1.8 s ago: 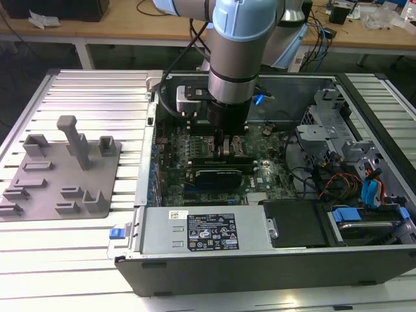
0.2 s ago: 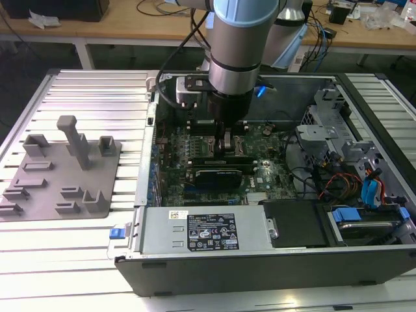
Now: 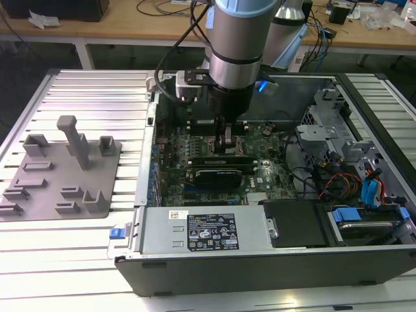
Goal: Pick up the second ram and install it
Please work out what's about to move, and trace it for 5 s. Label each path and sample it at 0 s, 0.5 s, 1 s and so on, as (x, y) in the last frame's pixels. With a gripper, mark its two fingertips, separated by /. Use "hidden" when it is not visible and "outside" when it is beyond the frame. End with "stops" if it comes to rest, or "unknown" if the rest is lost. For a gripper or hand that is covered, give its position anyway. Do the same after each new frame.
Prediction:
gripper: (217, 157)/(217, 159) (219, 156)/(219, 159) (222, 156)/(223, 159) (223, 158)/(223, 158) (223, 158)/(223, 158) (223, 158)/(223, 158) (224, 158)/(224, 158) (227, 158)/(227, 158) (232, 158)/(232, 158) (238, 158)/(238, 158) (242, 158)/(242, 158)

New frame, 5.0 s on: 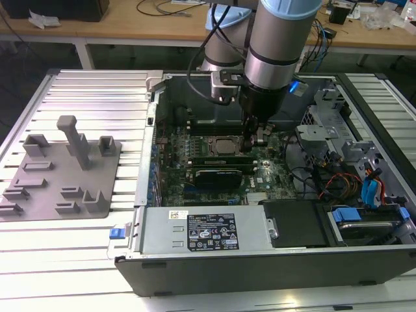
gripper: (242, 158)/(242, 158) (247, 158)/(247, 158) (249, 160)/(249, 160) (248, 161)/(248, 161) (248, 162)/(248, 162) stops

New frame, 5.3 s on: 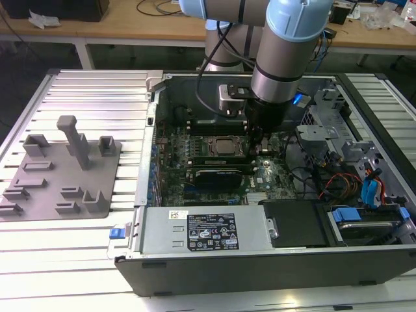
gripper: (247, 165)/(247, 165) (248, 163)/(248, 163) (250, 156)/(250, 156) (248, 156)/(248, 156) (243, 156)/(243, 156) (239, 156)/(239, 156) (232, 156)/(232, 156) (227, 156)/(227, 156) (223, 156)/(223, 156) (215, 156)/(215, 156) (208, 157)/(208, 157)

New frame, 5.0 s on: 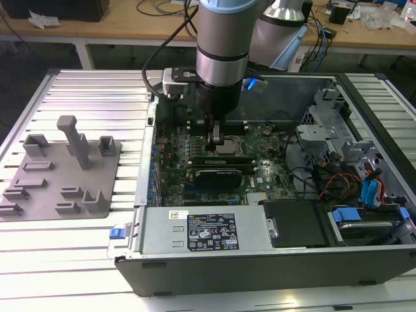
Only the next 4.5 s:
gripper: (208, 157)/(208, 157) (206, 160)/(206, 160) (206, 163)/(206, 163) (206, 164)/(206, 164) (206, 165)/(206, 165) (206, 166)/(206, 166) (206, 161)/(206, 161) (207, 157)/(207, 157) (211, 157)/(211, 157) (220, 157)/(220, 157)

